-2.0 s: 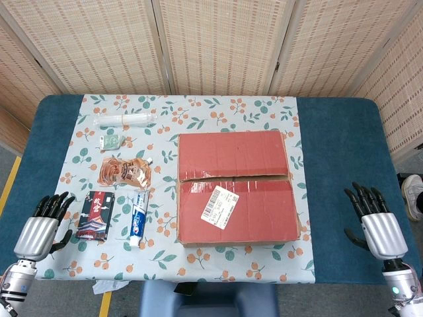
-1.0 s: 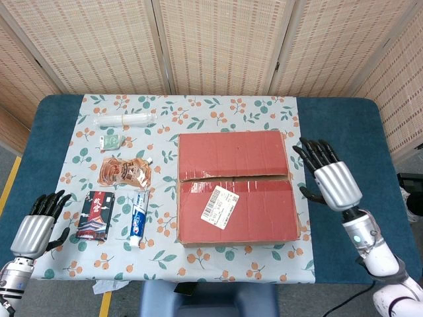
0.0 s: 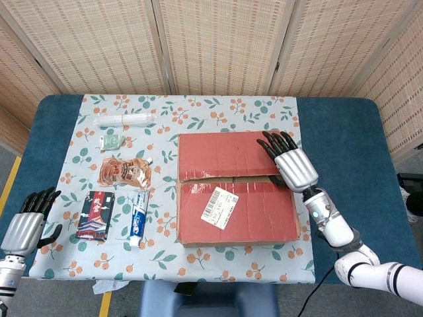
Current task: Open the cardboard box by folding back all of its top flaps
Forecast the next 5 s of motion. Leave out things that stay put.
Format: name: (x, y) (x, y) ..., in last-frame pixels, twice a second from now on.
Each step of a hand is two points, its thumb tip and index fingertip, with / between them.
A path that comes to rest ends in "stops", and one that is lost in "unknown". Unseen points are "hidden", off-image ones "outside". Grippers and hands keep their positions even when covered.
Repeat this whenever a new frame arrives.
red cardboard box: (236, 188) (236, 188) (235, 182) (235, 173) (236, 185) stops
left robot hand: (60, 225)/(60, 192) (63, 225)/(63, 191) (61, 223)/(60, 190) (56, 221)/(54, 188) (58, 221)/(57, 189) (65, 219)/(67, 190) (65, 217)/(67, 190) (65, 217)/(68, 189) (66, 217)/(69, 189) stops
right robot hand: (268, 176)/(257, 140) (268, 162)/(254, 117) (266, 120)/(258, 77) (262, 100)/(258, 57) (260, 127)/(254, 83) (268, 157)/(272, 128) (268, 180)/(266, 151) (274, 184)/(268, 162) (277, 190)/(270, 171) (281, 194)/(272, 180) (286, 199)/(275, 183)

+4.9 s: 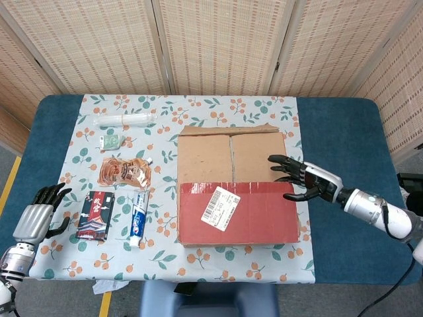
red cardboard box: (236, 186) (236, 187) (236, 193) (236, 199) (236, 203) stops
right robot hand: (284, 195)/(274, 182) (296, 213)/(282, 190) (308, 272)/(288, 236) (310, 286)/(288, 236) (282, 231)/(282, 219) (225, 205)/(237, 199) (215, 201)/(228, 197) (215, 201)/(229, 199) (215, 201)/(230, 199) (224, 200)/(235, 197) (235, 194)/(245, 189)

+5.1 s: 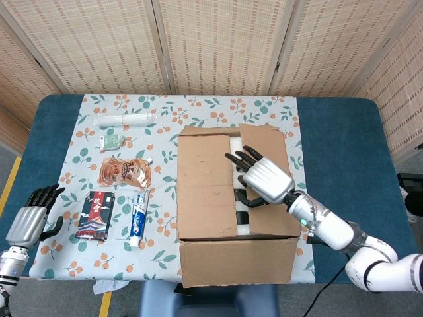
red cardboard box: (236, 203) (237, 202) (251, 201) (245, 202) stops
left robot hand: (61, 217)/(65, 188) (62, 217)/(66, 188) (63, 217)/(68, 189) (78, 215)/(85, 186) (121, 203)/(133, 177) (176, 188)/(193, 160) (212, 184)/(232, 158) (234, 179)/(252, 155) (239, 173)/(252, 151) (236, 178)/(255, 155) (233, 178)/(251, 155)
right robot hand: (237, 192)/(247, 188) (276, 186)/(287, 184) (316, 195)/(330, 195) (328, 203)/(328, 178) (353, 206)/(350, 167) (390, 201)/(394, 159) (410, 197)/(415, 156) (416, 197)/(419, 157) (416, 197)/(417, 160) (414, 197)/(415, 162) (413, 197)/(414, 162)

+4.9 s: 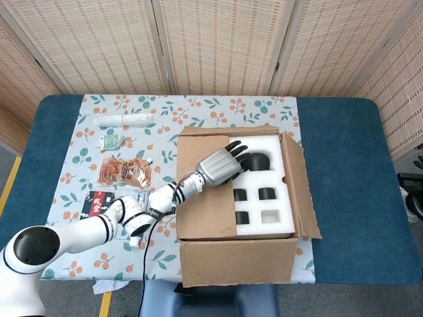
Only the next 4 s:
red cardboard box: (243, 203) (243, 203) (243, 203) (243, 203) (243, 203) (242, 202) (237, 197) (226, 195) (233, 198)
left robot hand: (233, 178)/(251, 155) (232, 175)/(250, 153) (230, 170)/(246, 148) (225, 157)/(237, 136) (209, 141)/(220, 119) (191, 131)/(202, 104) (172, 124)/(181, 94) (148, 115)/(153, 87) (86, 147)/(104, 106)
right robot hand: (413, 197)/(414, 162) (412, 197)/(414, 162) (407, 198)/(409, 163) (404, 199)/(405, 164) (399, 198)/(400, 164) (394, 197)/(394, 163) (390, 196)/(390, 162) (387, 196)/(387, 162) (384, 195)/(383, 162)

